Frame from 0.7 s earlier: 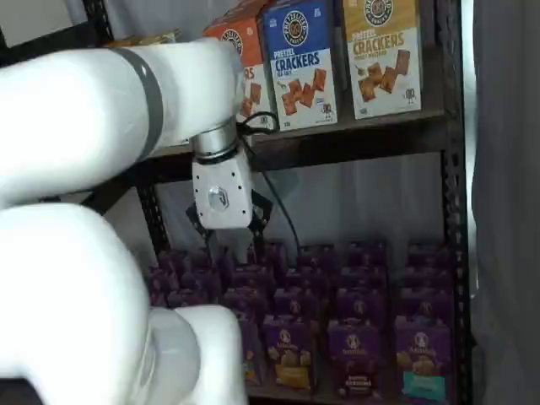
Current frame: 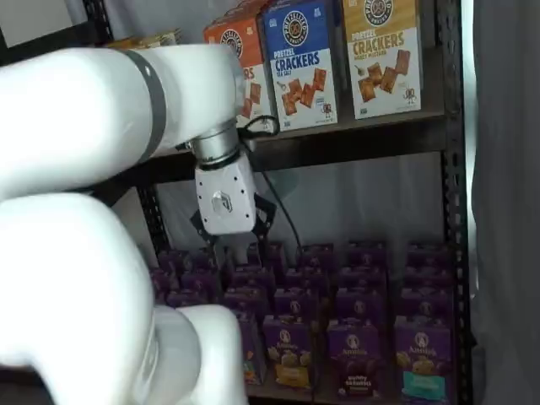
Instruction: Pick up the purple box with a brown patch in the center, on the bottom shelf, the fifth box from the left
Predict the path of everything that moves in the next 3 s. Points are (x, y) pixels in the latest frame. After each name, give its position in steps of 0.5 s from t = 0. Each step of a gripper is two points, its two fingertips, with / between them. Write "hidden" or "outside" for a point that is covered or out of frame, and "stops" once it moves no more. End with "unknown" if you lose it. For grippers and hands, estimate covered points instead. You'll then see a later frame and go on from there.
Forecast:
gripper: (223, 260)/(264, 258) (232, 281)/(272, 278) (243, 296)/(280, 292) (257, 306)/(293, 303) (271, 317)/(305, 314) (287, 320)/(320, 317) (305, 321)/(337, 319)

